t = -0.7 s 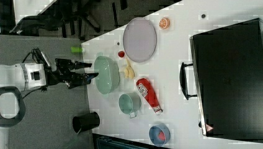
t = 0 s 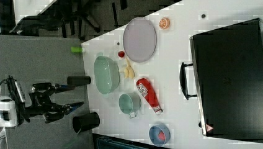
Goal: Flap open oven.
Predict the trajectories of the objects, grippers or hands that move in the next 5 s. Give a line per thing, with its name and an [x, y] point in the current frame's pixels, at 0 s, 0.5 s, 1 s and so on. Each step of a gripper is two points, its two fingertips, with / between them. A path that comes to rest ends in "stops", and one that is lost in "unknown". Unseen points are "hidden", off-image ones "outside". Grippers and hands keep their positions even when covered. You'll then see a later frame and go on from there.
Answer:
oven door with black handle: [194, 81] [194, 81] [194, 81] [194, 81] [194, 81] [194, 81] [194, 81] [194, 81] [192, 81] [189, 80] [186, 79]
black robot gripper: [76, 87]/[84, 103] [90, 91]/[94, 99] [107, 93]/[109, 97] [129, 92]/[132, 95] [159, 88]/[160, 91] [189, 85]/[189, 88] [194, 84]/[194, 86] [195, 83]/[195, 86] [192, 83]/[192, 85] [185, 82]/[185, 84] [178, 81]/[178, 83]

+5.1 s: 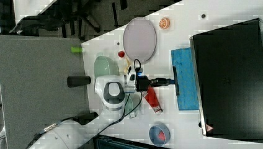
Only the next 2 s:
black robot gripper: [176, 81]/[176, 83] [177, 83]/[177, 84] [175, 84]/[175, 85] [137, 79]/[139, 82] [112, 76]/[115, 79]

